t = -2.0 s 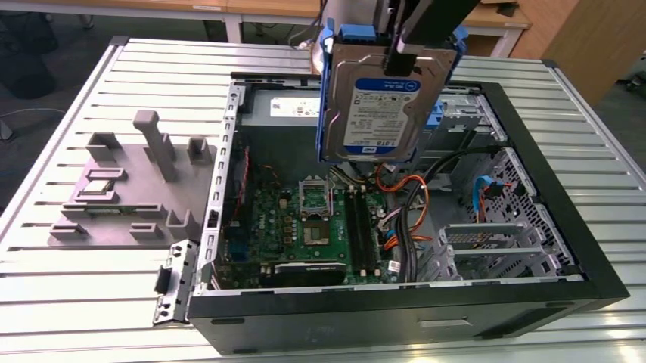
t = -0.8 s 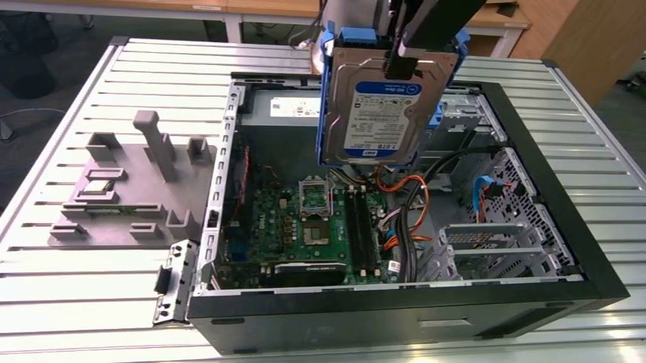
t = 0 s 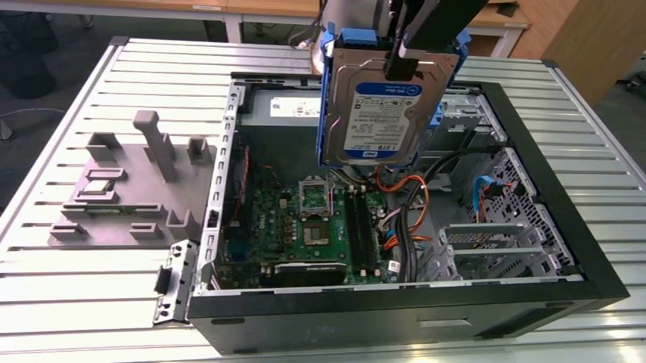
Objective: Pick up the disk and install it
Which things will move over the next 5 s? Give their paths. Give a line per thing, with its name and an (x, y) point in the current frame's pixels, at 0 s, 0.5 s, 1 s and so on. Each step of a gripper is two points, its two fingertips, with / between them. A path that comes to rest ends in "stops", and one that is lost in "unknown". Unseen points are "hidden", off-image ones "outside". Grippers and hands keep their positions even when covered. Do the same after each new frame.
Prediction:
hard drive in blue caddy: (386, 101) (386, 101) (387, 103) (389, 105) (391, 106) (397, 106) (401, 106) (402, 106) (402, 106) (408, 107) (417, 108)
gripper: (390, 58)/(394, 77) (390, 58)/(394, 77) (391, 62)/(396, 82) (391, 63)/(396, 82) (394, 63)/(399, 82) (402, 63)/(407, 82) (405, 63)/(410, 82) (405, 63)/(410, 82) (405, 63)/(410, 82) (412, 64)/(418, 83) (427, 65)/(433, 84)

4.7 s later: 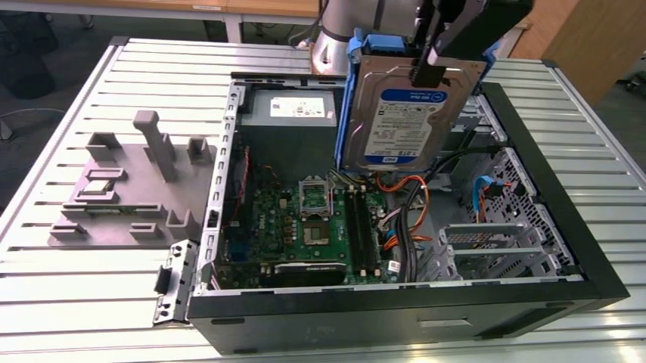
hard drive in blue caddy: (410, 107) (422, 109) (431, 112) (436, 117) (441, 123) (446, 128) (451, 134) (456, 140) (461, 145) (466, 151) (471, 157)
gripper: (418, 64)/(424, 83) (431, 66)/(437, 85) (439, 72)/(446, 91) (446, 78)/(454, 98) (451, 83)/(459, 103) (455, 86)/(463, 107) (460, 91)/(468, 113) (465, 98)/(474, 120) (471, 105)/(481, 129) (476, 112)/(486, 135) (480, 116)/(490, 140)

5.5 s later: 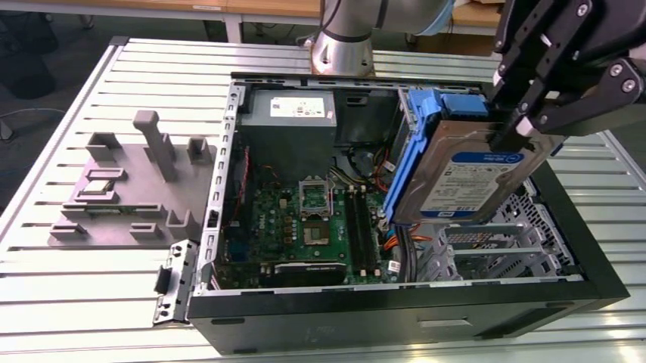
hard drive in blue caddy: (475, 162) (489, 165) (507, 169) (524, 171) (526, 172) (529, 173) (531, 173) (531, 173) (533, 174) (534, 174) (538, 175)
gripper: (488, 121)/(498, 145) (505, 125)/(517, 150) (524, 128)/(536, 153) (542, 130)/(556, 154) (548, 130)/(562, 155) (547, 131)/(561, 156) (546, 133)/(560, 157) (547, 133)/(561, 158) (547, 133)/(561, 158) (550, 133)/(563, 158) (554, 134)/(568, 158)

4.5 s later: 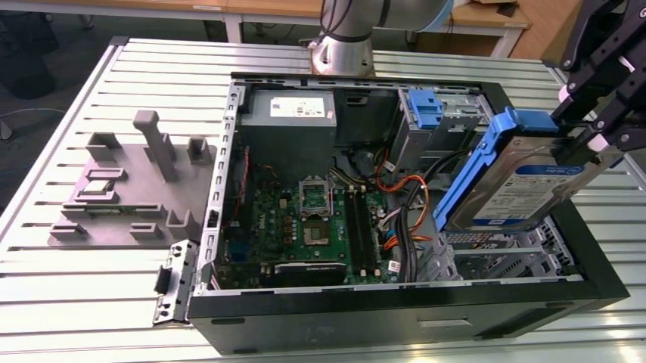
hard drive in blue caddy: (534, 174) (538, 175) (542, 176) (546, 176) (549, 177) (548, 179) (547, 180) (547, 182) (549, 185) stops
gripper: (550, 133)/(563, 158) (554, 134)/(568, 158) (561, 134)/(576, 158) (566, 135)/(580, 159) (565, 136)/(580, 161) (564, 138)/(578, 162) (560, 143)/(573, 167) (563, 143)/(577, 167) (563, 147)/(576, 171) stops

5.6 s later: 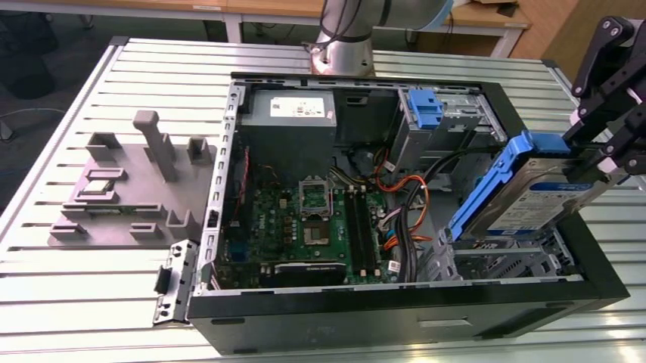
hard drive in blue caddy: (548, 189) (546, 190) (544, 192) (541, 193) (538, 197) (533, 200) (531, 202) (528, 205) (525, 207) (523, 209) (520, 211)
gripper: (561, 153)/(574, 176) (558, 155)/(571, 179) (557, 156)/(570, 179) (555, 158)/(568, 182) (551, 162)/(564, 186) (547, 168)/(558, 191) (541, 174)/(552, 196) (539, 176)/(550, 199) (539, 176)/(550, 199) (536, 179)/(547, 201) (533, 182)/(544, 204)

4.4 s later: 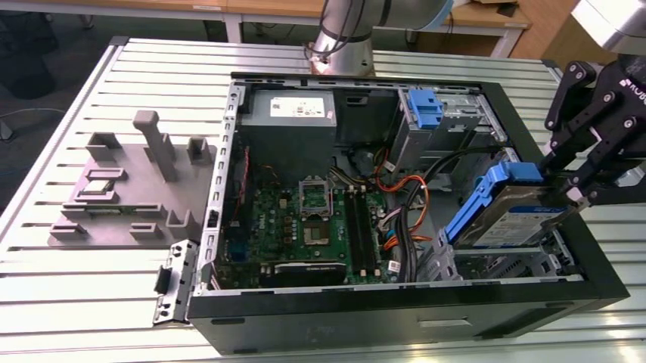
hard drive in blue caddy: (524, 209) (521, 211) (519, 213) (517, 214) (516, 215) (515, 216) (514, 217) (513, 218) (512, 218) (512, 219) (487, 240)
gripper: (537, 178)/(548, 201) (534, 181)/(545, 204) (532, 184)/(542, 206) (530, 186)/(540, 208) (529, 187)/(539, 209) (528, 187)/(539, 209) (526, 189)/(536, 211) (525, 191)/(535, 213) stops

